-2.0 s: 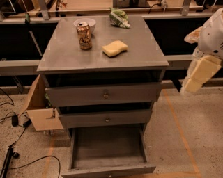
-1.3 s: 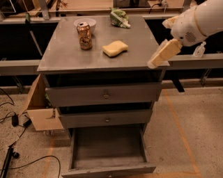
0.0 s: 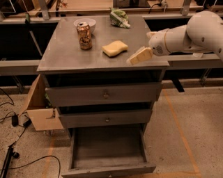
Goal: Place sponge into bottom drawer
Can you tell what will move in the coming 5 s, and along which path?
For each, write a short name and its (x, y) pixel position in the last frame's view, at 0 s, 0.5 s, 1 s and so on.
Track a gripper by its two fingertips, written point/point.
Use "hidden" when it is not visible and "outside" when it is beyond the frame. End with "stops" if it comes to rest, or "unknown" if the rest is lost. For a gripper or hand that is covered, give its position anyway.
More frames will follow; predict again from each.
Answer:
yellow sponge: (115, 48) (115, 48) (115, 48) (115, 48) (115, 48) (117, 49) (124, 58) (132, 71) (132, 90) (127, 111) (125, 119)
robot gripper: (128, 63)/(147, 34) (119, 60)/(141, 37) (111, 59)/(134, 39) (105, 57)/(126, 41) (105, 55)/(120, 42) (109, 54)/(118, 43) (116, 63)/(125, 53) (123, 76)/(133, 66) (123, 94)/(132, 86) (120, 113)/(127, 107) (118, 121)/(126, 115)

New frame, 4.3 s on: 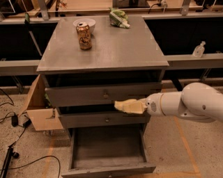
yellow sponge: (128, 105) (126, 117) (125, 122) (122, 129) (117, 136) (114, 142) (112, 145) (107, 149) (105, 151) (105, 152) (105, 153)
robot gripper: (121, 108)/(128, 102) (118, 119)/(126, 114) (118, 123)/(125, 119) (115, 132)/(123, 125) (111, 140)/(118, 132) (109, 146)/(116, 138) (107, 149)/(114, 141) (102, 153)/(110, 143) (101, 156)/(110, 143) (100, 158)/(111, 142) (100, 160)/(112, 140)

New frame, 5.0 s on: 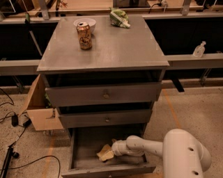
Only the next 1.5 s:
robot gripper: (100, 160)/(112, 140) (108, 158)/(118, 145) (116, 153)/(121, 147) (121, 148)/(123, 146)

